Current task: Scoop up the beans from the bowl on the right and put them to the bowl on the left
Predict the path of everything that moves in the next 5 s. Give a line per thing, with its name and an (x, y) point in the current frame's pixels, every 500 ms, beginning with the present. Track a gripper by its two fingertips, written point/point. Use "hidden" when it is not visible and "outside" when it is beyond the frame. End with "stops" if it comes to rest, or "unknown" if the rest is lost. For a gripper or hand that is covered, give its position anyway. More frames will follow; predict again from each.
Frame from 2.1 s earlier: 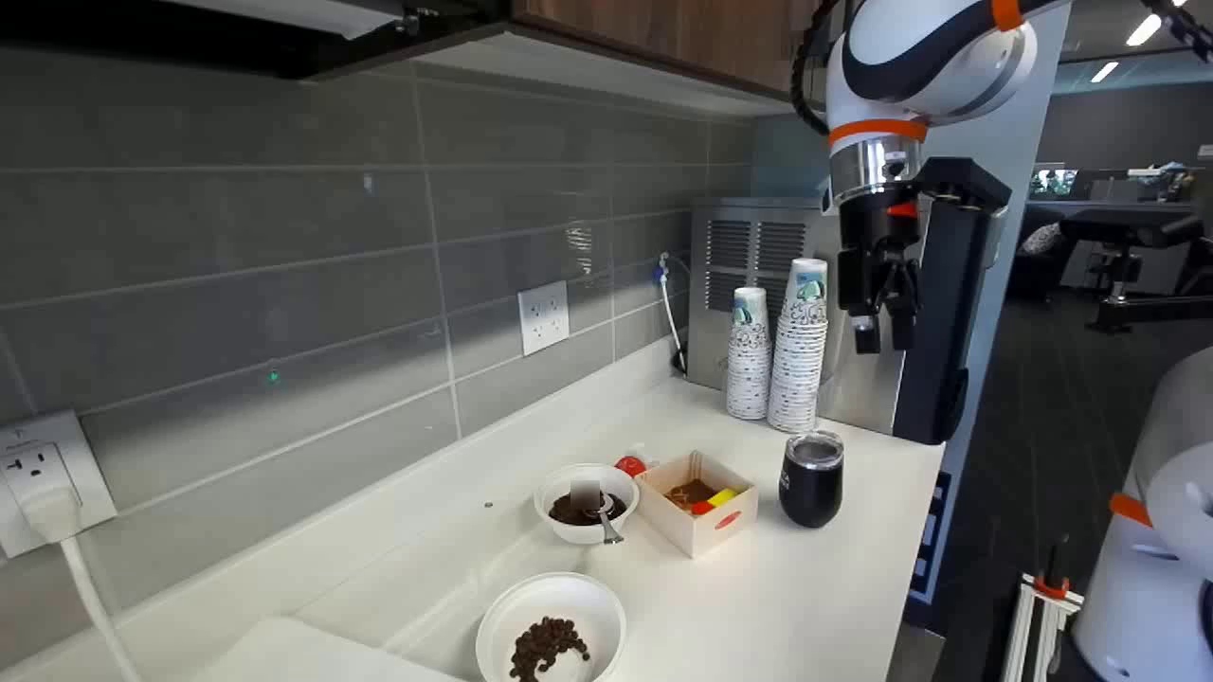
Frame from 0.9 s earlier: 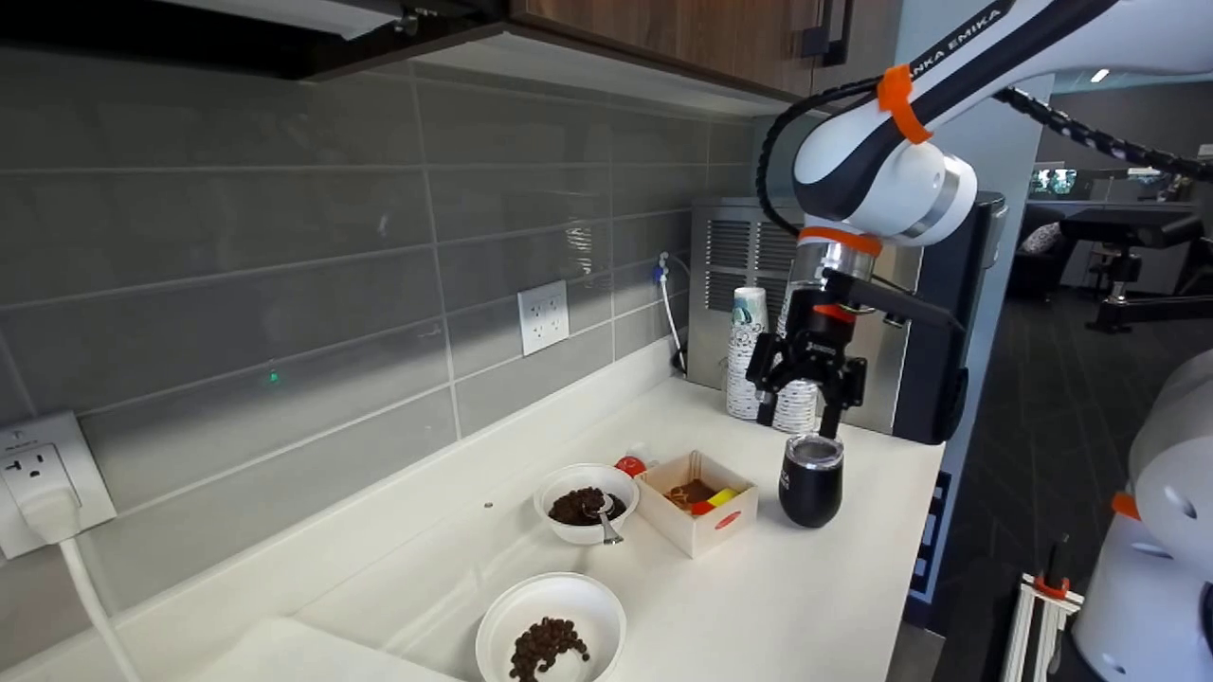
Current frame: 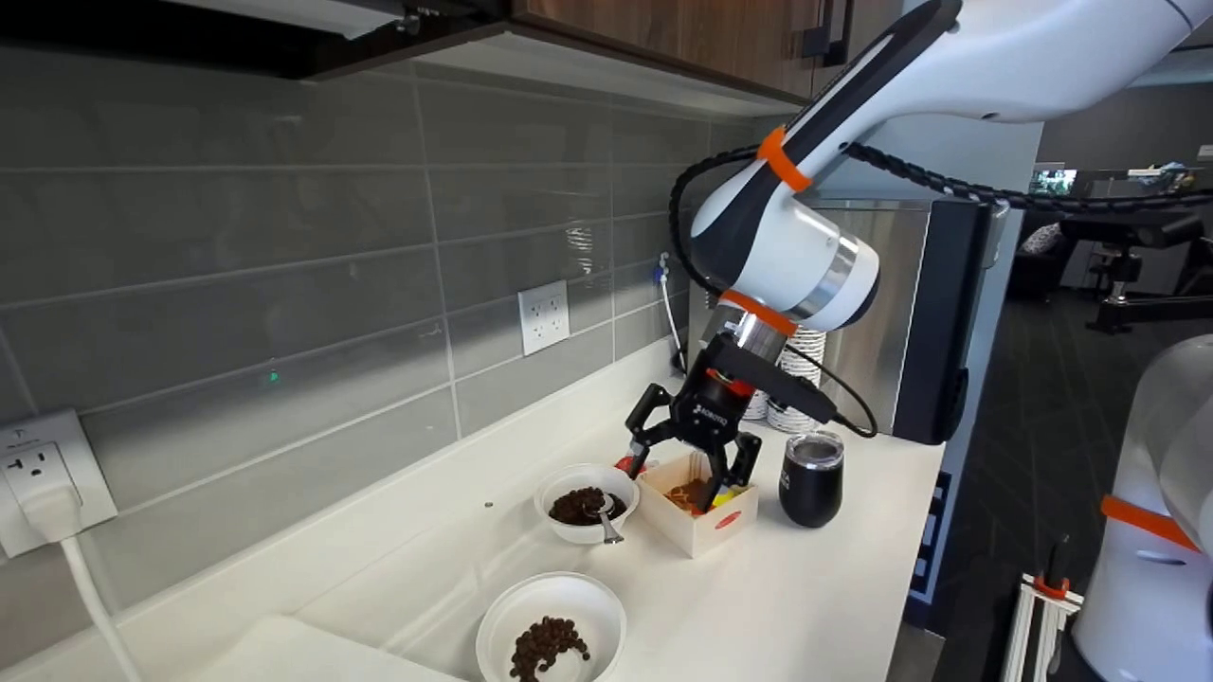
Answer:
metal spoon: (603, 515) (603, 515) (603, 515) (603, 515) (602, 515) (601, 515) (607, 515) (613, 510) (617, 495) (624, 500) (627, 495)
gripper: (698, 509)/(633, 479) (682, 547)/(620, 510) (657, 560)/(599, 523) (646, 571)/(590, 536) (620, 560)/(594, 544) (608, 550)/(605, 549) (613, 551)/(610, 550) (641, 541)/(638, 539) (644, 514)/(641, 513) (654, 520)/(651, 520) (658, 513)/(655, 512)

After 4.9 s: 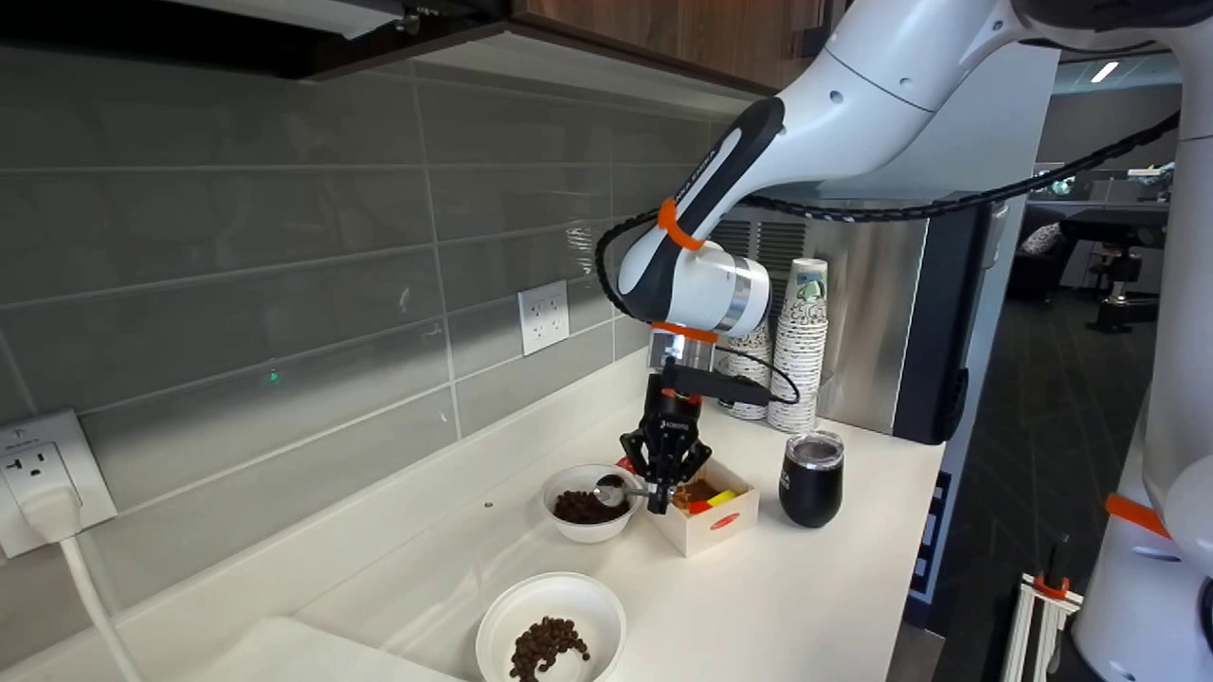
metal spoon: (627, 494) (622, 500) (617, 504) (607, 509) (600, 513) (591, 507) (590, 499) (594, 491) (599, 485) (617, 503) (635, 521)
small portion of brown beans: (584, 508) (580, 508) (576, 512) (572, 513) (570, 513) (565, 508) (564, 500) (567, 490) (569, 484) (575, 509) (581, 533)
gripper: (658, 513)/(656, 513) (654, 523)/(651, 523) (648, 525)/(646, 525) (631, 528)/(628, 528) (620, 540)/(617, 539) (606, 531)/(604, 529) (613, 522)/(611, 520) (622, 518)/(620, 516) (632, 504)/(630, 502) (652, 513)/(650, 510) (700, 521)/(699, 518)

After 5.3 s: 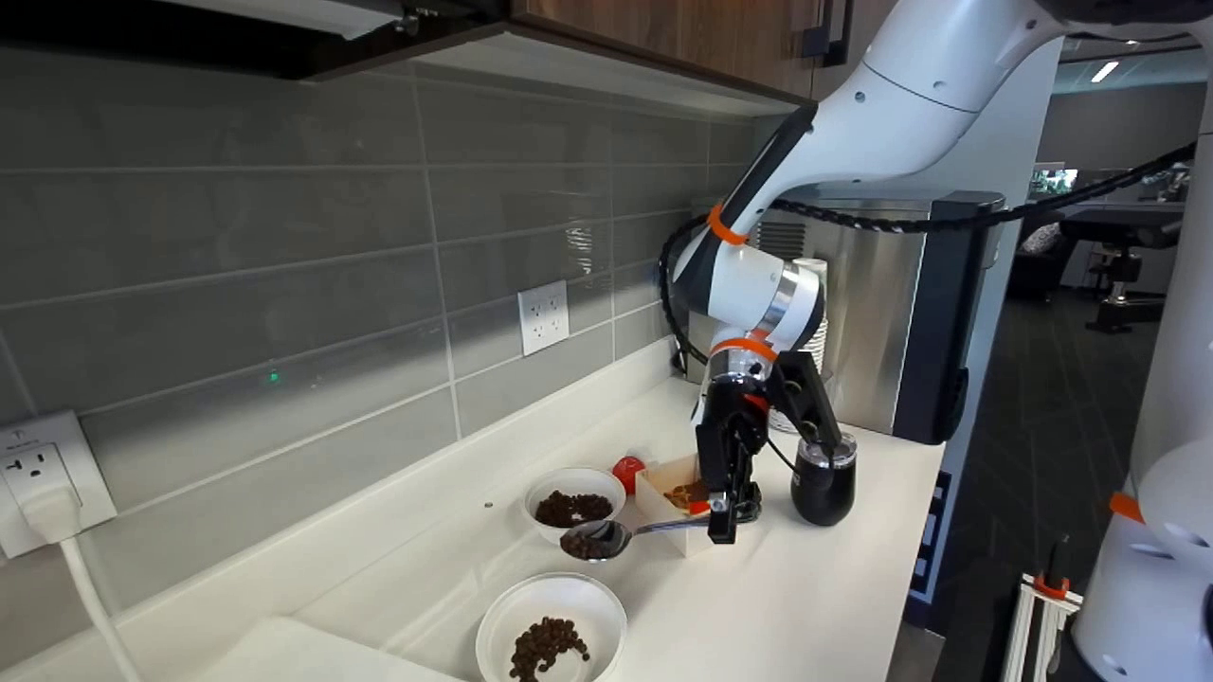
metal spoon: (644, 530) (641, 575) (631, 593) (624, 587) (620, 579) (616, 569) (620, 539) (619, 511) (611, 495) (600, 499) (589, 504)
small portion of brown beans: (584, 546) (575, 597) (566, 612) (558, 633) (553, 644) stops
gripper: (724, 541)/(722, 539) (731, 579)/(729, 577) (716, 604)/(714, 603) (698, 608)/(696, 607) (690, 609)/(688, 610) (682, 595)/(681, 596) (691, 581)/(689, 582) (679, 528)/(677, 528) (657, 530)/(654, 530) (630, 528)/(628, 528) (616, 538)/(614, 538)

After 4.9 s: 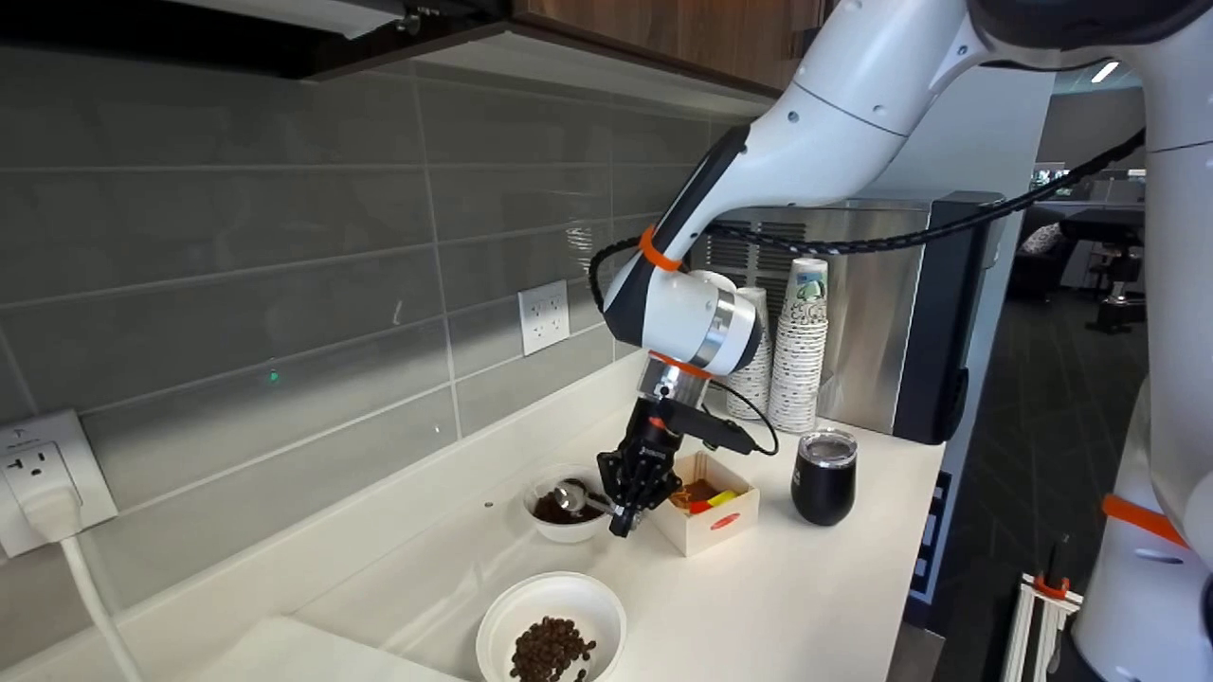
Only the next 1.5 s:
gripper: (618, 535)/(616, 535) (622, 539)/(608, 535) (634, 525)/(590, 512) (643, 490)/(591, 479)

